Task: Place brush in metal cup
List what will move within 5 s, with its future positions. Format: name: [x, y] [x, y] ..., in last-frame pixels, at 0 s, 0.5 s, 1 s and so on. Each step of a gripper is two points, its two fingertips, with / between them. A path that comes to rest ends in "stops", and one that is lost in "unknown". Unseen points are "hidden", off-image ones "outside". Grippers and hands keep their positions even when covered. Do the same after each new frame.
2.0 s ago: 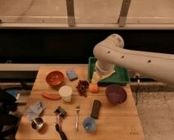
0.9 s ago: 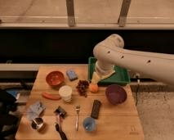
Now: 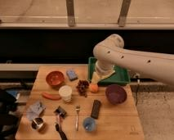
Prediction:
robot's right gripper: [95, 83]/[111, 72] [90, 87]/[104, 74] [80, 95]/[94, 81] [73, 105]/[86, 89] [73, 105]/[86, 89] [67, 115]/[81, 98] [59, 125]/[75, 107] [56, 126]/[73, 109] [53, 130]/[69, 112] [52, 132]/[69, 115] [54, 130]/[70, 115]

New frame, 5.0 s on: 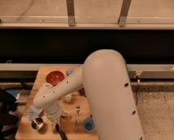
dish brush with black handle: [60, 125] [62, 122] [64, 120] [64, 115] [57, 110] [50, 110] [47, 112] [44, 115] [44, 119] [44, 120] [45, 119]
robot's right gripper: [54, 130]/[70, 115] [59, 127]/[67, 119] [63, 122]/[64, 121] [63, 115]/[65, 114] [57, 112]/[58, 111] [51, 114]/[51, 113] [50, 115]/[50, 114] [45, 120]/[45, 119] [44, 124]/[44, 123] [45, 126]/[45, 124] [46, 128]/[46, 121]

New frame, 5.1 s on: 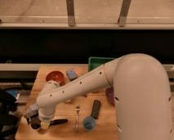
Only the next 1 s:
robot's right gripper: [45, 129]/[47, 119] [45, 134]/[47, 113] [47, 130]/[50, 109]

